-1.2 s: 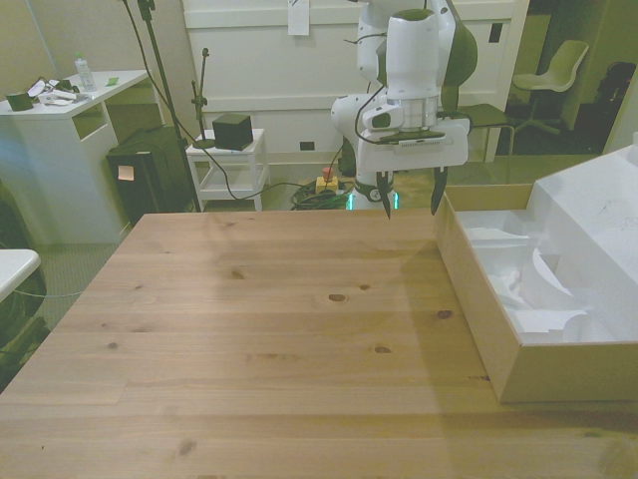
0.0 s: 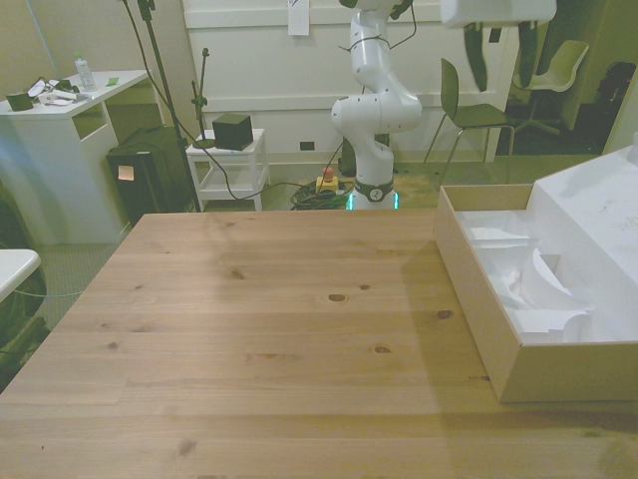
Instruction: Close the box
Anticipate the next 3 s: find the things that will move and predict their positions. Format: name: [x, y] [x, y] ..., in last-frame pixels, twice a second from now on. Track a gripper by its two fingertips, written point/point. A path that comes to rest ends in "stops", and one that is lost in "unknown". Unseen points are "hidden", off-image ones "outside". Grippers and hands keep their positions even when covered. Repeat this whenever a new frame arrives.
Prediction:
cardboard shoebox with hinged lid: [552, 281] [552, 281] [552, 281] [552, 281] [552, 279] [539, 279] [535, 287]
robot gripper: [483, 92]/[525, 88] [570, 77]/[599, 75] outside outside outside [551, 164]/[600, 166] [441, 181]/[494, 182]

